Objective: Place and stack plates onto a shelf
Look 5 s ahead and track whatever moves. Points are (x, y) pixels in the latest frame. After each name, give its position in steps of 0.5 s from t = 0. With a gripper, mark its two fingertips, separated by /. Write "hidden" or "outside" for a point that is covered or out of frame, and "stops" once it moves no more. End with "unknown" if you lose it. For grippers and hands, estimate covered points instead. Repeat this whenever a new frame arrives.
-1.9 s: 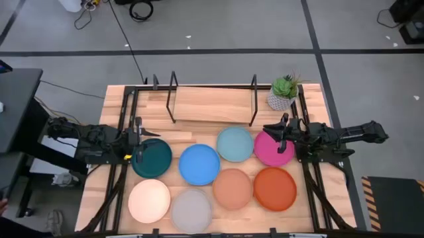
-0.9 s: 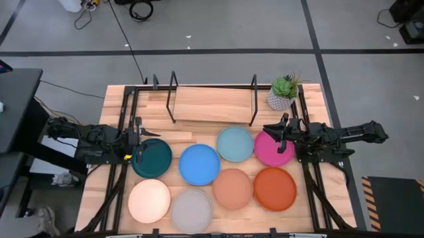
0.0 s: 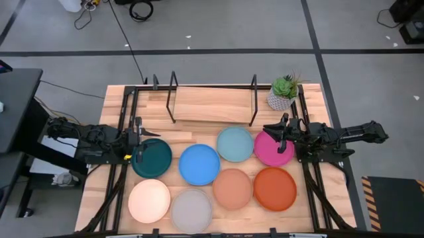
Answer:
robot's left gripper: (161, 136)/(161, 141) (160, 134)/(160, 140) (158, 130)/(158, 135) (157, 127)/(157, 133) (162, 130)/(161, 135) stops
robot's right gripper: (263, 128)/(263, 126) (263, 128)/(263, 126) (264, 126)/(264, 124) (255, 135)/(256, 132) (244, 150)/(244, 145) (242, 161)/(240, 155) (244, 162)/(242, 157) (243, 160)/(243, 160) (236, 158)/(235, 157) (241, 163)/(239, 158) (242, 160)/(240, 157)

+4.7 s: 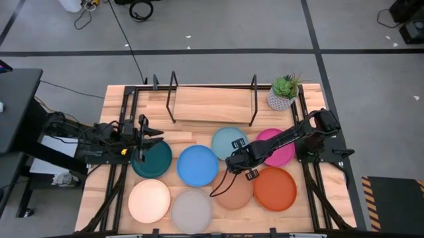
light blue plate: (230, 144) (231, 143) (233, 142) (229, 137) (226, 130) (229, 118) (231, 106) stops
robot's right gripper: (241, 162)/(239, 157) (241, 160)/(240, 158) (241, 160)/(241, 159) (237, 160)/(237, 160) (233, 147)/(233, 147) (232, 133)/(232, 133) (235, 124)/(235, 124) (234, 124)/(234, 124) (234, 121)/(233, 119) (237, 119)/(236, 117) (237, 122)/(237, 120)

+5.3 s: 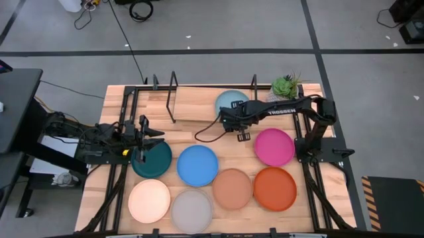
magenta plate: (274, 147) (274, 147) (274, 147) (275, 147) (275, 147) (276, 147) (275, 146) (258, 145) (236, 145) (223, 138) (220, 138)
robot's left gripper: (165, 133)/(164, 139) (165, 134)/(164, 139) (165, 134)/(164, 139) (165, 134)/(165, 140) (165, 134)/(165, 139) (165, 134)/(165, 139) (165, 134)/(165, 139) (165, 134)/(165, 139) (165, 133)/(165, 139) (175, 139)/(176, 145) (190, 138)/(191, 148)
robot's right gripper: (237, 124)/(236, 122) (236, 121)/(235, 119) (232, 122)/(231, 120) (225, 153)/(224, 149) (235, 165)/(232, 158) (258, 159)/(260, 152) (260, 160)/(262, 157) (258, 161)/(258, 160) (244, 164)/(244, 163) (234, 155)/(234, 155) (233, 155)/(233, 154)

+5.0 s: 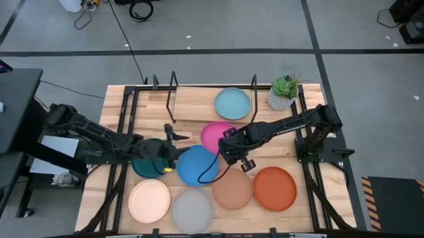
magenta plate: (220, 138) (216, 139) (213, 142) (209, 140) (201, 121) (192, 107) (194, 103) stops
robot's left gripper: (190, 138)/(191, 148) (203, 143)/(202, 153) (204, 144)/(203, 149) (203, 146)/(202, 149) (199, 128)/(200, 131) (198, 114)/(198, 116) (200, 112)/(200, 114) (201, 113)/(201, 116) (200, 111)/(201, 118) (201, 134)/(201, 141) (189, 174)/(186, 182)
robot's right gripper: (233, 155)/(233, 154) (231, 156)/(230, 156) (229, 160)/(228, 159) (227, 155)/(225, 151) (227, 137)/(226, 129) (237, 138)/(237, 131) (237, 142)/(237, 134) (237, 143)/(238, 135) (237, 145)/(238, 137) (239, 147)/(239, 140) (236, 163)/(235, 156)

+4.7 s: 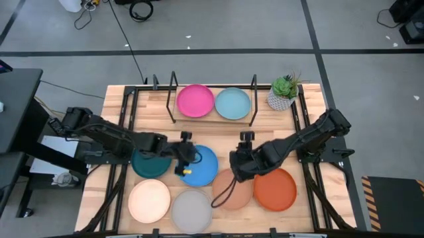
bright blue plate: (197, 165) (197, 165) (197, 165) (196, 158) (201, 129) (202, 103) (196, 96) stops
robot's left gripper: (198, 152)/(197, 159) (185, 178)/(183, 186) (185, 174)/(182, 180) (185, 172)/(184, 173) (193, 158)/(193, 158) (194, 118)/(194, 119) (190, 113)/(190, 114) (192, 110)/(191, 116) (188, 139)/(188, 146) (173, 158)/(176, 163) (166, 163)/(169, 167)
robot's right gripper: (237, 155)/(237, 148) (233, 164)/(232, 157) (229, 163)/(228, 156) (230, 163)/(229, 156) (238, 162)/(238, 155) (239, 161)/(239, 154) (241, 159)/(241, 152) (241, 160)/(242, 152) (240, 157)/(241, 149) (238, 147)/(238, 140) (228, 139)/(228, 133)

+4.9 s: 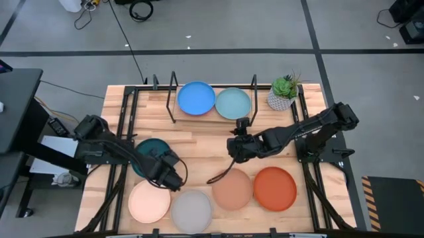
dark teal plate: (151, 158) (151, 158) (151, 158) (151, 158) (151, 158) (151, 157) (153, 153) (159, 150) (179, 142) (197, 120) (200, 101)
robot's left gripper: (166, 162)/(170, 167) (165, 164)/(169, 169) (164, 169)/(168, 173) (164, 168)/(169, 172) (165, 169)/(169, 172) (165, 167)/(169, 171) (163, 163)/(167, 167) (164, 166)/(164, 167) (183, 169)/(183, 170) (194, 138)/(194, 139) (193, 113)/(193, 114)
robot's right gripper: (231, 139)/(231, 132) (222, 138)/(222, 131) (213, 131)/(212, 124) (210, 127)/(208, 120) (209, 125)/(207, 118) (213, 128)/(212, 121) (221, 138)/(220, 131) (228, 144)/(227, 137) (234, 153)/(234, 145) (238, 160)/(239, 153) (241, 166)/(242, 159)

